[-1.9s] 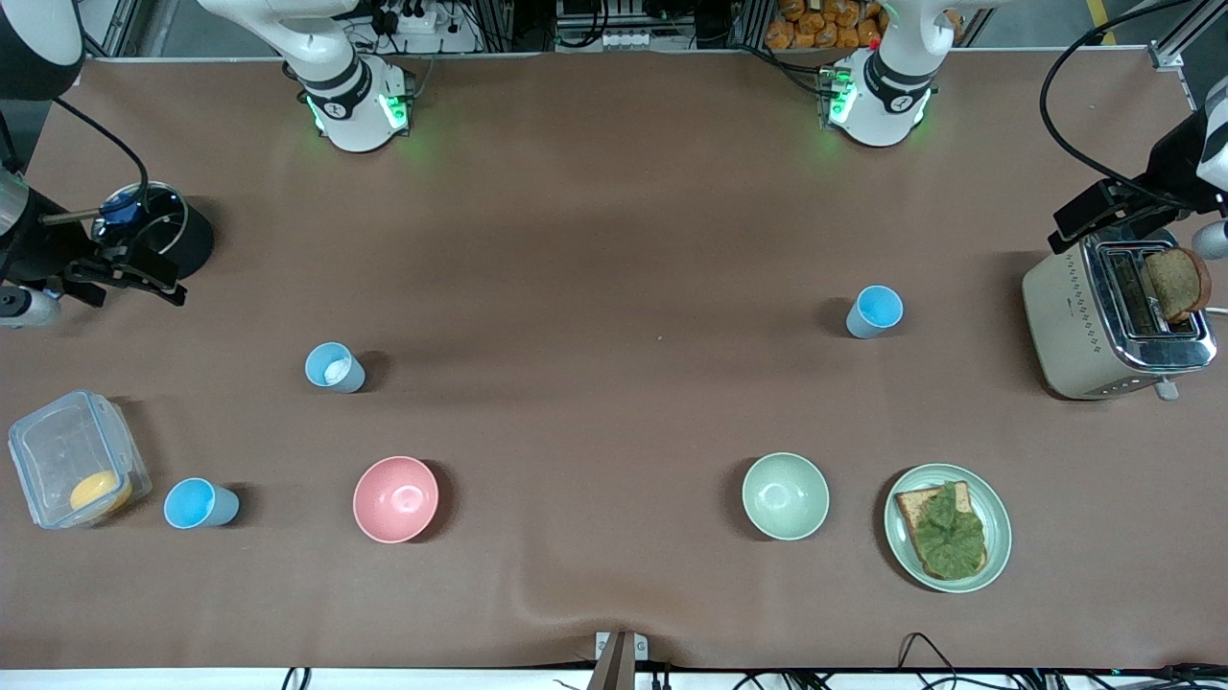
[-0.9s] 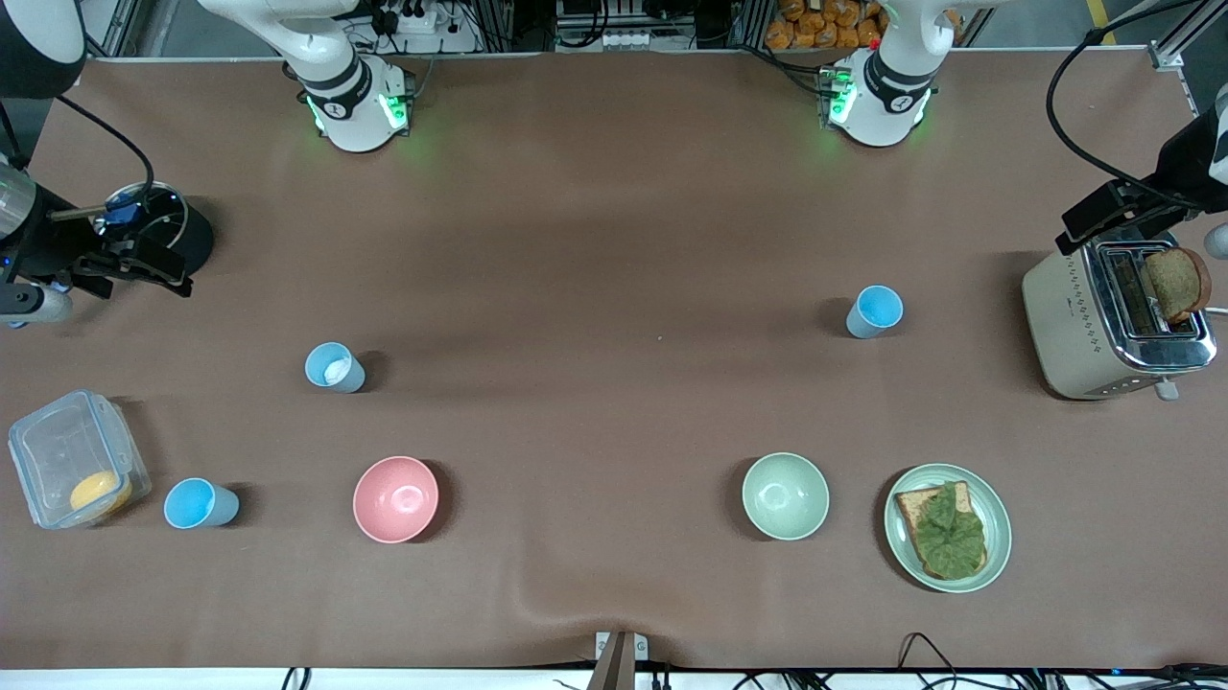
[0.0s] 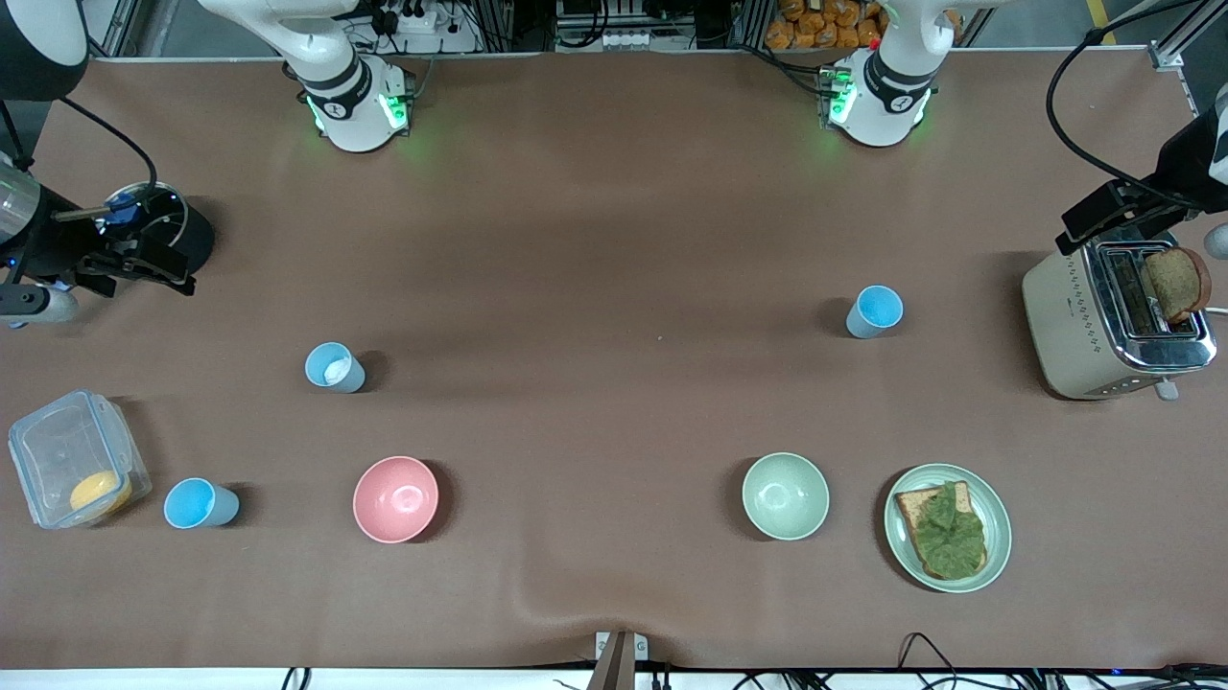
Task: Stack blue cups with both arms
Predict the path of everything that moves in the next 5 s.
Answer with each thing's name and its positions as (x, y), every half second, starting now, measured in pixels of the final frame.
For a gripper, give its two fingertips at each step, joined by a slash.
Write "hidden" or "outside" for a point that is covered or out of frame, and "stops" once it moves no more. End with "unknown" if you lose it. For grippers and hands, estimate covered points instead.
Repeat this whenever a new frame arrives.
robot's right gripper: (117, 290)/(190, 288) (117, 290)/(190, 288) (117, 290)/(190, 288) (117, 289)/(190, 288) (122, 284)/(194, 283) (127, 285)/(199, 283) (167, 306)/(234, 304) (252, 366)/(308, 363) (270, 385)/(323, 377) (275, 386)/(321, 368) (305, 389)/(333, 374)

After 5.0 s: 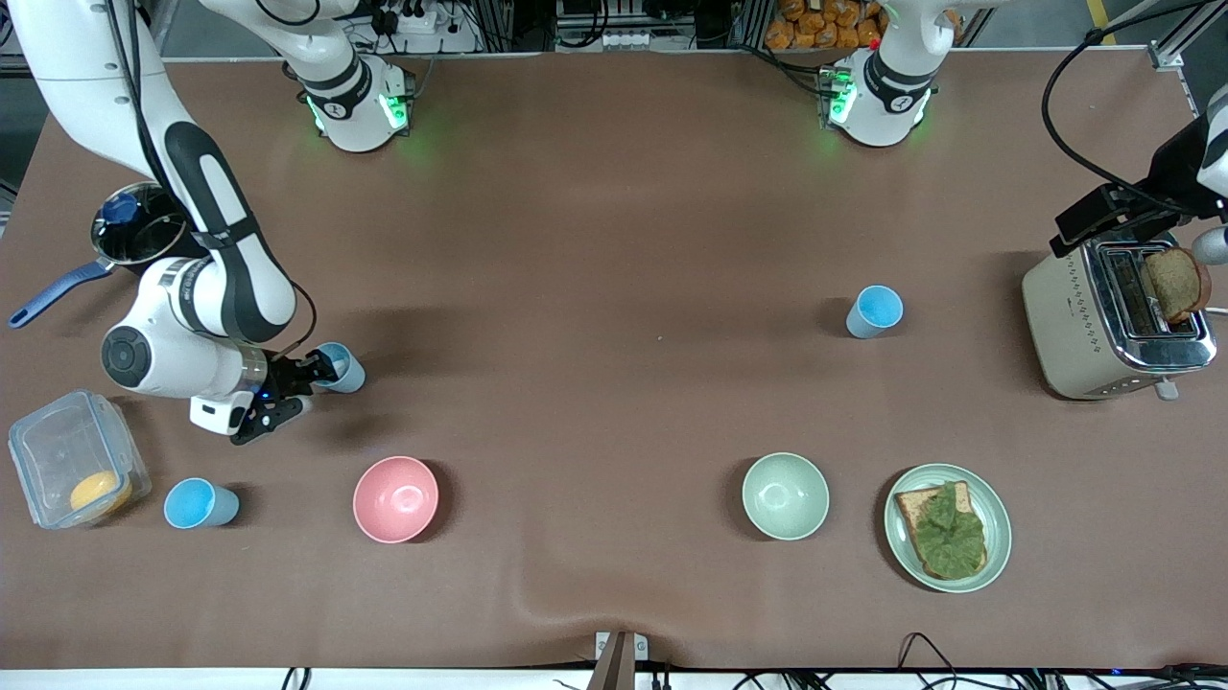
pale blue cup: (338, 368) (341, 369) (398, 354) (516, 338) (578, 333) (602, 335) (612, 335) stops
robot's left gripper: (1058, 251)/(1133, 237) (1034, 267)/(1107, 255) (1034, 273)/(1108, 262) (1012, 284)/(1082, 274) (956, 300)/(1022, 294) (892, 310)/(952, 307) (848, 306)/(903, 305) (830, 301)/(882, 302) (830, 305)/(868, 306) (838, 302)/(863, 302) (862, 302)/(864, 302)
robot's right gripper: (308, 388)/(333, 374) (319, 380)/(320, 379) (383, 359)/(385, 358) (504, 344)/(506, 344) (584, 334)/(585, 334) (584, 342)/(601, 342) (479, 334)/(535, 335) (278, 316)/(348, 309) (181, 309)/(248, 300) (162, 300)/(233, 292) (144, 293)/(216, 286)

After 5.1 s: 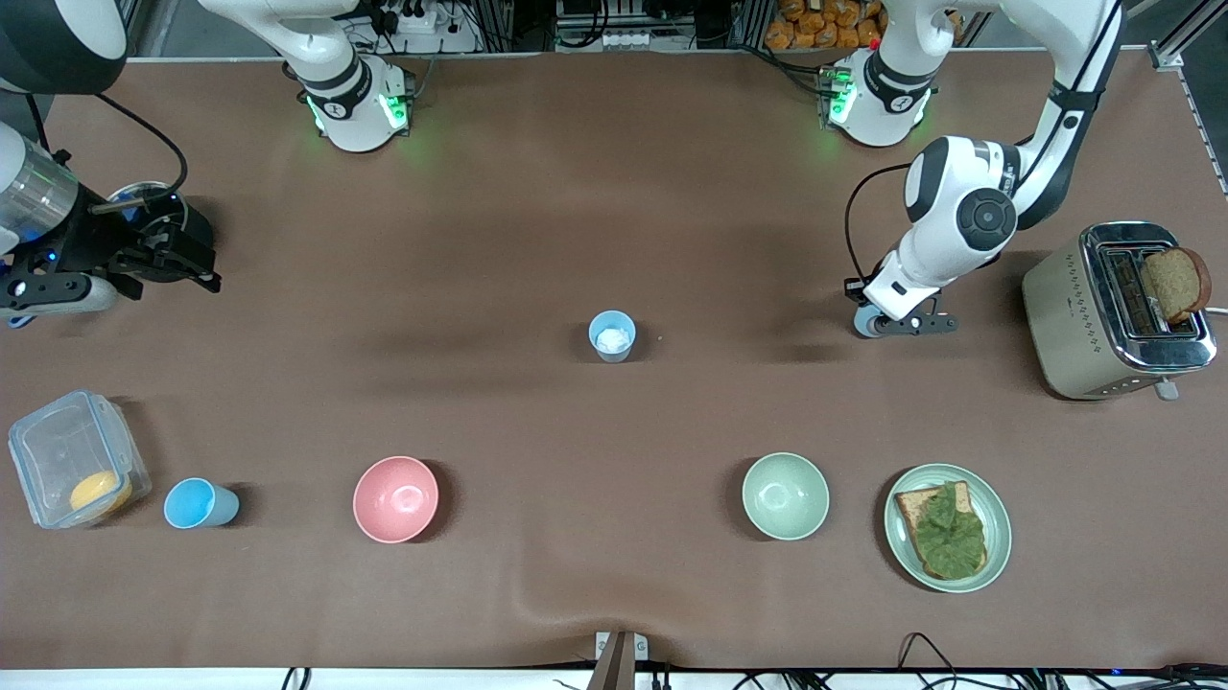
bright blue cup: (879, 312) (823, 320) (725, 310) (670, 313) (627, 321) (612, 325) stops
robot's left gripper: (863, 303)/(864, 303) (826, 309)/(827, 309) (714, 292)/(715, 292) (640, 296)/(642, 295) (597, 295)/(599, 295) (592, 304)/(593, 304) (594, 311)/(596, 311) (592, 315)/(602, 312) (586, 321)/(609, 316) (657, 322)/(715, 306) (838, 300)/(903, 284)

